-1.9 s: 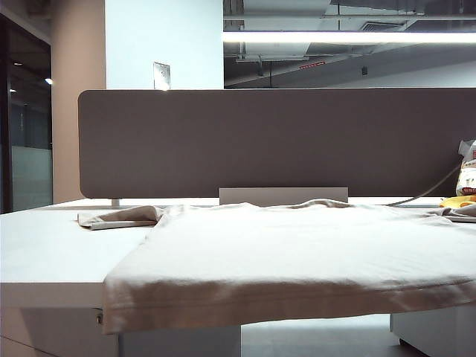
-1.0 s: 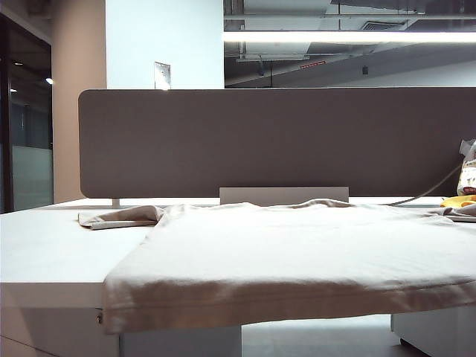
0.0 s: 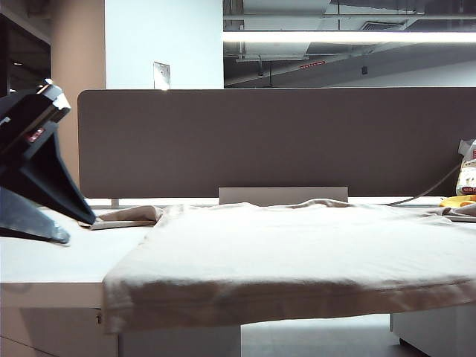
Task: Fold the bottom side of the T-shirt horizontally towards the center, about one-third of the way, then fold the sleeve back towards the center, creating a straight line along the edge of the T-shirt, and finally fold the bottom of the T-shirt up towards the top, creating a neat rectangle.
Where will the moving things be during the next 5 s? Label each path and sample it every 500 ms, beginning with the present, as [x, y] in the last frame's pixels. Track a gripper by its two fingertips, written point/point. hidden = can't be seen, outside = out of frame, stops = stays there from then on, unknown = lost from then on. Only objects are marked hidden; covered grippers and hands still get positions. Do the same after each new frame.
beige T-shirt: [297, 257] [297, 257] [297, 257] [297, 257] [297, 257] [299, 256] [305, 253] [313, 244] [292, 223] [290, 213] [299, 210]
robot's left gripper: [64, 234]/[88, 218] [99, 263]/[123, 243] [110, 293]/[150, 262] [70, 321]/[128, 294] [90, 325]/[150, 298] [126, 311]/[138, 305] [139, 299]/[142, 297] [179, 232]/[181, 230] [149, 197]/[151, 195] [152, 168]/[154, 167] [155, 182]/[157, 182]

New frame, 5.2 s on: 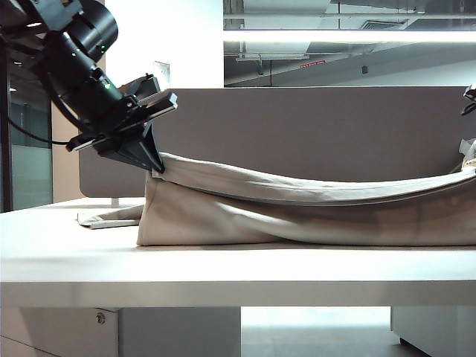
beige T-shirt: [302, 208] [302, 208] [303, 213] [304, 214] [302, 216] [299, 222] stops
robot's left gripper: [159, 170]/[161, 169] [132, 182]/[134, 182] [150, 190]/[152, 189] [161, 191]/[163, 190] [160, 190]/[170, 186] [139, 208]/[181, 190] [146, 223]/[189, 201] [141, 226]/[186, 208] [149, 238]/[182, 224] [158, 238]/[178, 230] [168, 234]/[170, 234]
robot's right gripper: outside [467, 172]/[468, 173] [453, 174]/[455, 175] [450, 180]/[452, 181] [433, 165]/[461, 182] [430, 177]/[472, 203] [445, 204]/outside [464, 217]/outside [461, 217]/outside [466, 232]/outside [468, 242]/[471, 243]

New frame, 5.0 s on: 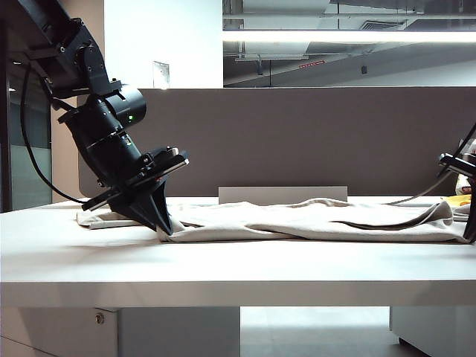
beige T-shirt: [300, 222] [298, 223] [291, 225] [282, 226] [275, 226] [273, 236] [277, 242] [274, 244] stops
robot's left gripper: [169, 234]/[169, 234] [159, 241]/[162, 240] [137, 239]/[139, 238] [117, 235]/[119, 234] [105, 214]/[108, 213] [71, 261]/[74, 260] [74, 259]/[77, 257] [54, 263]/[108, 241] [62, 252]/[120, 229] [63, 251]/[121, 228] [70, 226]/[128, 206]
robot's right gripper: [469, 242]/[471, 244] outside outside outside outside outside outside outside outside outside outside

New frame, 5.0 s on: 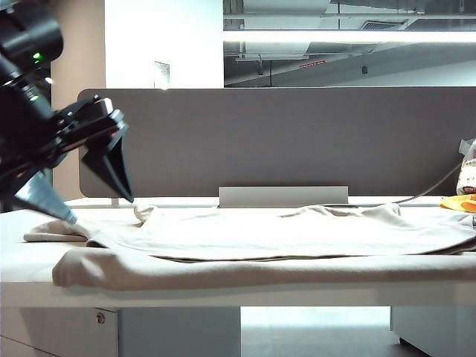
robot's left gripper: [73, 222]/[130, 202] [86, 178]/[117, 168] [73, 213]/[105, 203] [77, 200]/[108, 191] [81, 188]/[112, 179] [82, 185]/[113, 176] [82, 186]/[112, 177] [82, 186]/[112, 177] [89, 186]/[119, 175] stops
robot's right gripper: outside outside outside outside outside outside outside outside outside [417, 189]/[419, 190] [361, 194]/[363, 195]

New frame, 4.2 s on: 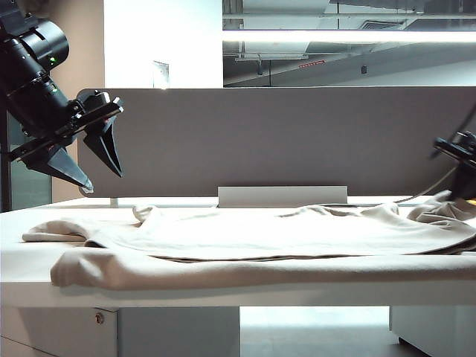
robot's left gripper: [92, 187]/[121, 175] [91, 187]/[121, 176] [89, 188]/[119, 177] [89, 188]/[118, 177] [80, 189]/[111, 178] [79, 190]/[110, 180] [80, 191]/[111, 180] [81, 190]/[112, 179] [82, 192]/[113, 180] [83, 194]/[114, 181] [89, 193]/[123, 179]
robot's right gripper: [451, 206]/[453, 207] [389, 191]/[391, 193] [344, 189]/[354, 196] [319, 163]/[351, 195] [274, 124]/[297, 164] [305, 171]/[345, 195] [361, 192]/[405, 191] [337, 156]/[376, 161] [343, 109]/[363, 110] [349, 127]/[372, 128] [335, 132]/[378, 136]

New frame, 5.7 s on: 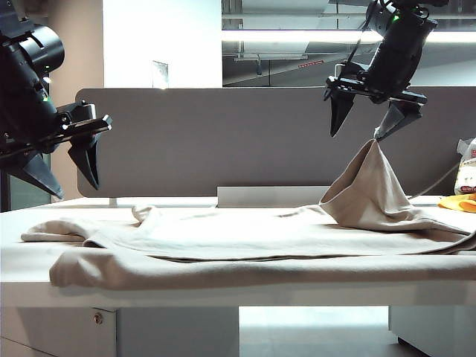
beige T-shirt: [270, 239] [270, 239] [270, 239] [270, 239] [270, 239] [271, 239] [275, 238] [277, 238] [279, 239] [282, 239] [284, 232]
robot's left gripper: [62, 196]/[97, 188] [35, 223]/[72, 214] [35, 197]/[71, 189] [27, 220]/[64, 212] [35, 235]/[67, 226] [66, 231]/[69, 230] [129, 181]/[131, 180] [183, 180]/[185, 180] [172, 185]/[209, 169] [224, 179]/[262, 155] [222, 183]/[261, 158]
robot's right gripper: [330, 135]/[373, 142] [331, 137]/[374, 144] [331, 137]/[374, 144] [329, 137]/[372, 145] [329, 136]/[372, 145] [329, 136]/[372, 145] [329, 136]/[372, 145] [329, 137]/[372, 146] [328, 137]/[371, 147] [378, 152]/[418, 140] [355, 115]/[383, 102]

